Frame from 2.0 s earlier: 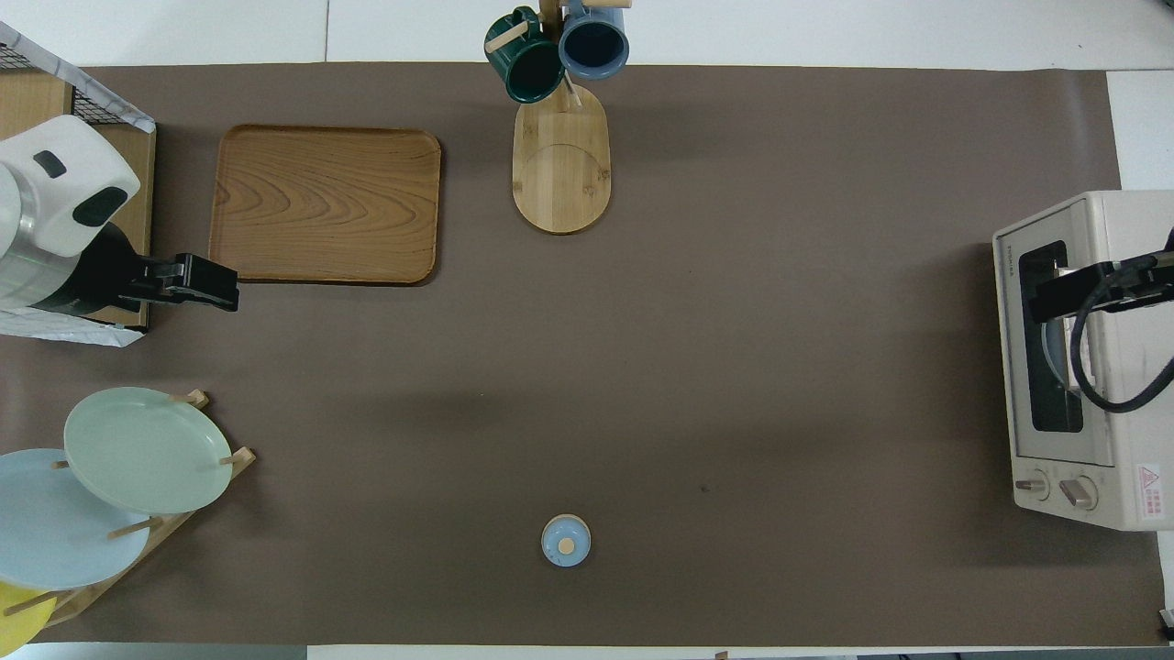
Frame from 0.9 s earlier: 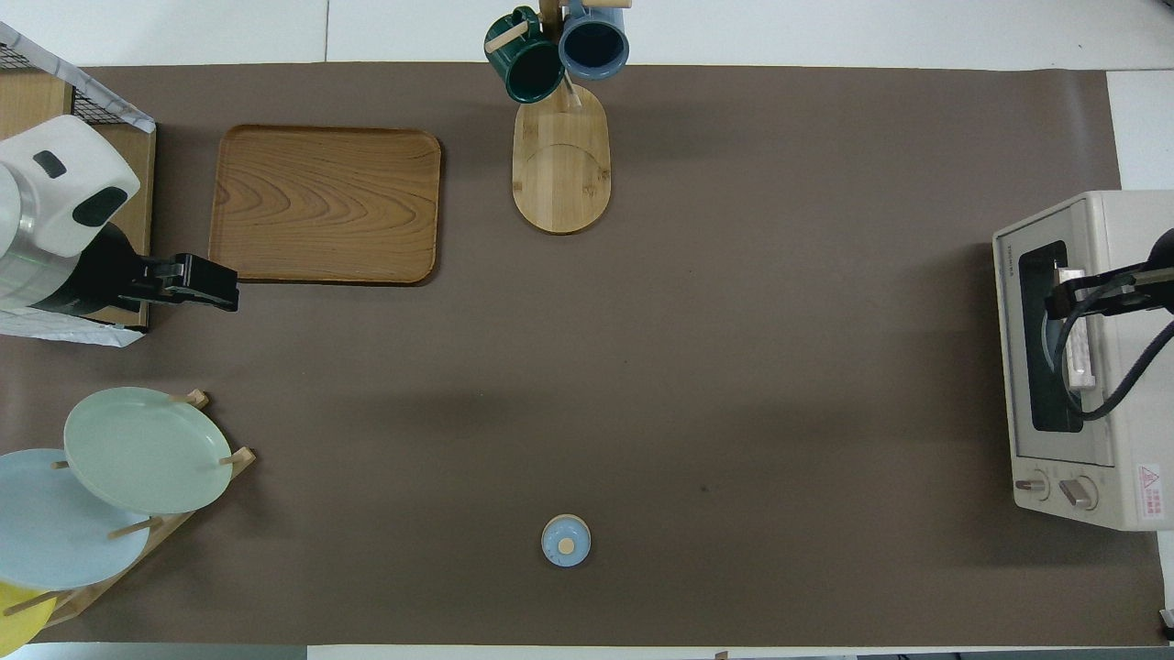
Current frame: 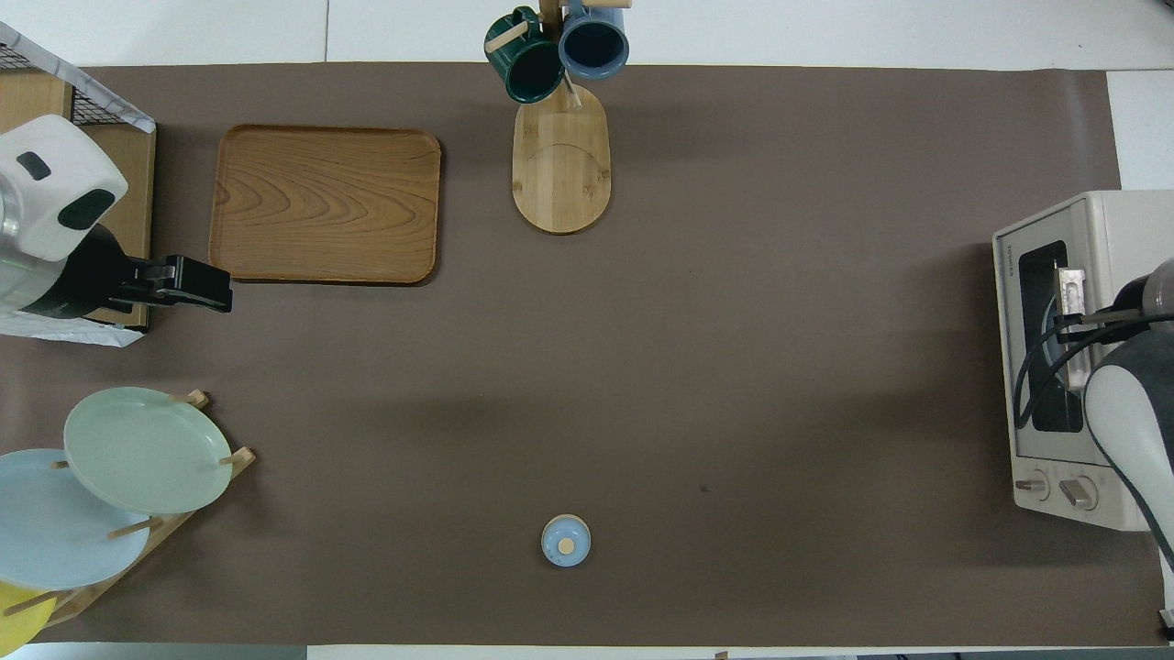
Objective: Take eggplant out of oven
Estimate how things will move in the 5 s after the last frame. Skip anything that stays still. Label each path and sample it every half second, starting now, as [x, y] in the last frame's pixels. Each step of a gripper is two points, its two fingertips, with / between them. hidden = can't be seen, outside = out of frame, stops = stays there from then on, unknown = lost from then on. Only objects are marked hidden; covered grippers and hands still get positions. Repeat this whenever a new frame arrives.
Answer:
toaster oven door: [1055, 334] [1048, 334] [1008, 338] [971, 342] [953, 344] [950, 345] [950, 345] [950, 345] [950, 345] [950, 345] hidden
light blue plate: [1103, 337] hidden hidden hidden [1103, 337] hidden hidden [1038, 334] [1034, 332] [1035, 333] hidden
robot's left gripper: [226, 301]/[133, 302] [225, 300]/[132, 302] [218, 299]/[125, 302] [218, 299]/[125, 302] [218, 295]/[125, 298] [227, 293]/[133, 294] [277, 300]/[186, 300] [329, 306]/[241, 312] stops
robot's right gripper: [1079, 336]/[1078, 336] [1065, 335]/[1064, 335] [989, 325]/[988, 325] [904, 325]/[903, 325] [872, 324]/[871, 324] [883, 316]/[873, 316] [983, 347]/[953, 348] [979, 354]/[950, 356] [981, 350]/[954, 353] [968, 359]/[962, 360] [930, 337]/[928, 338]

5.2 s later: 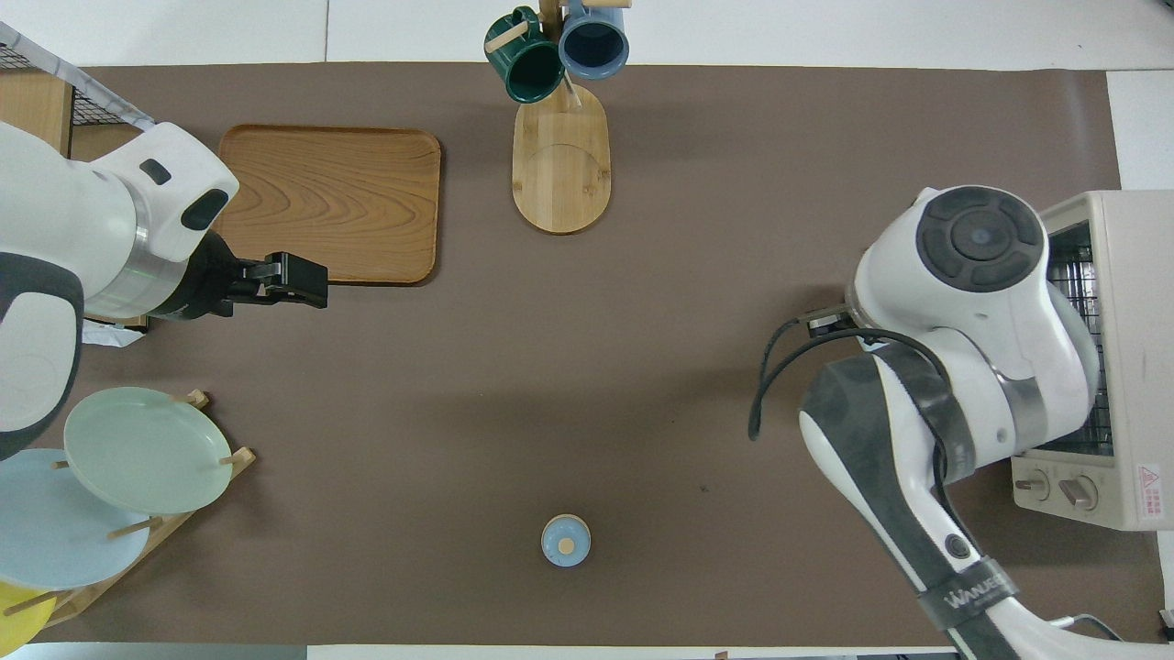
toaster oven door: hidden [950, 345] [950, 345] [950, 345] [950, 345] [950, 345] [950, 345] [950, 345] [974, 342] [1026, 336] [1051, 334]
light blue plate: hidden [735, 309] [596, 351] stops
purple eggplant: hidden [759, 302] [624, 351] [599, 355] [598, 356] [598, 356] [598, 356] [598, 356] [598, 355] [575, 334] [460, 262]
robot's left gripper: [323, 298]/[236, 307] [270, 268]/[185, 284] [235, 246]/[151, 265] [243, 244]/[159, 262] [349, 254]/[266, 268] [540, 289]/[470, 312] [614, 328]/[553, 354] [630, 347]/[574, 374] [610, 354]/[590, 364] [598, 341]/[578, 351] [477, 252]/[453, 259]
robot's right gripper: [859, 326]/[857, 327] [651, 332]/[649, 333] [533, 357]/[532, 357] [553, 335]/[531, 335] [724, 301]/[715, 302] [834, 340]/[828, 341] [874, 350]/[867, 351] [881, 350]/[874, 351] [920, 341]/[912, 344] [1048, 333]/[1033, 337] [1087, 343]/[1066, 346]

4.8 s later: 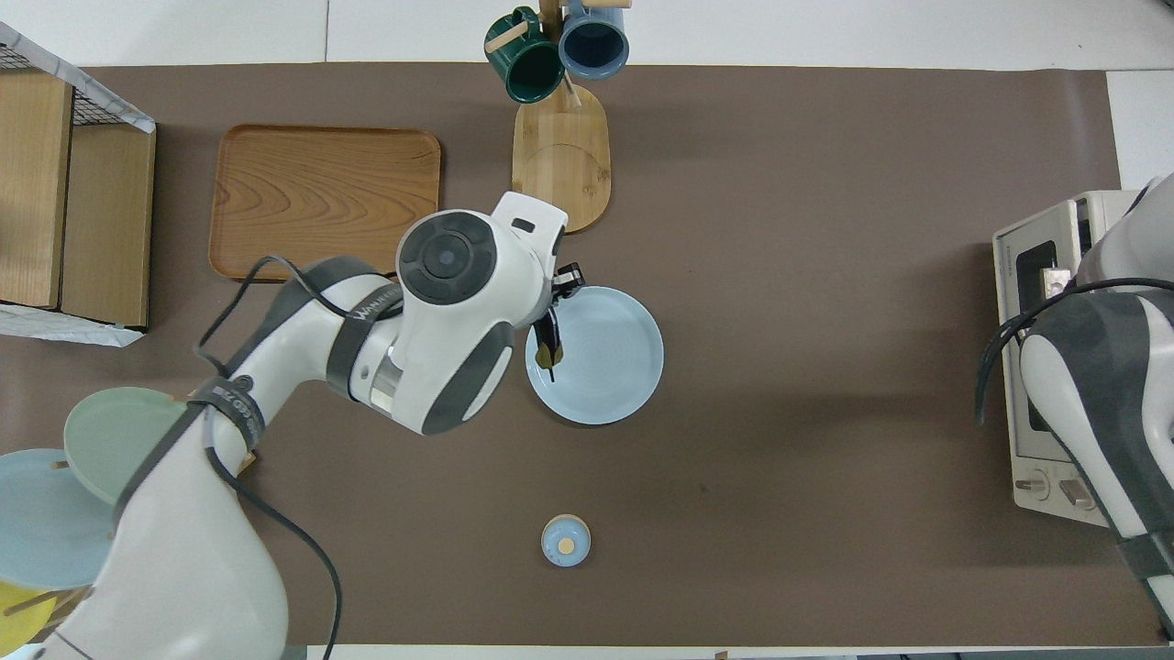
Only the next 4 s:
purple eggplant: [545, 308] [377, 217] [303, 180] [304, 184] stops
robot's left gripper: [549, 298]/[528, 308] [393, 215]/[370, 220] [314, 179]/[292, 183] [322, 183]/[301, 186] [333, 168]/[274, 177] [238, 182]/[153, 194] [198, 288]/[100, 298] [229, 311]/[134, 319] [221, 311]/[123, 319]
robot's right gripper: [1064, 346]/[1046, 350] [1090, 325]/[1064, 329] [1089, 317]/[1036, 325] [1107, 323]/[1013, 333] [1134, 323]/[1039, 330] stops

